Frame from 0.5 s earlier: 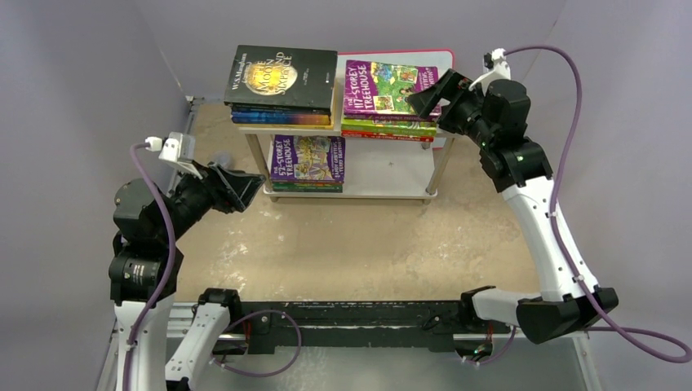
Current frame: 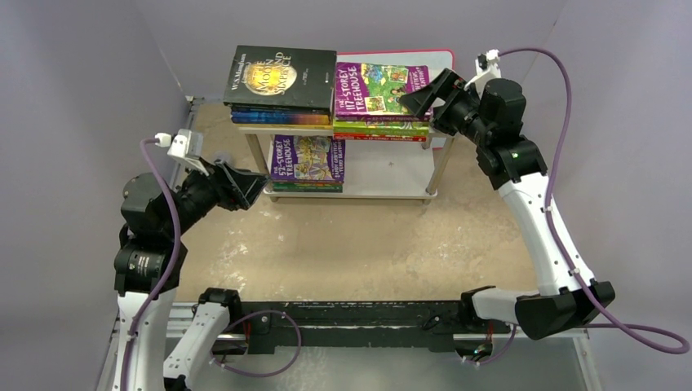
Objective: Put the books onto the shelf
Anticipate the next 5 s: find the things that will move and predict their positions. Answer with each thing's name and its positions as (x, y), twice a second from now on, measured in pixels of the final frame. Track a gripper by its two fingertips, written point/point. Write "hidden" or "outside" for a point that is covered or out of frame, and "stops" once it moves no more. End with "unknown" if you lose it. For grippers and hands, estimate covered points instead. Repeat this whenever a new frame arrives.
robot's left gripper: (252, 169)/(269, 174) (246, 165)/(265, 168) (243, 162)/(261, 161) (241, 161)/(260, 158) stops
robot's right gripper: (400, 99)/(422, 111) (417, 112)/(444, 116) (407, 164)/(423, 159) (369, 159)/(385, 157) (365, 145)/(383, 145) (357, 140)/(378, 141) (344, 132)/(354, 132) (336, 126)/(345, 126) (360, 96)/(375, 91) (400, 48)/(432, 44) (403, 61)/(426, 57)

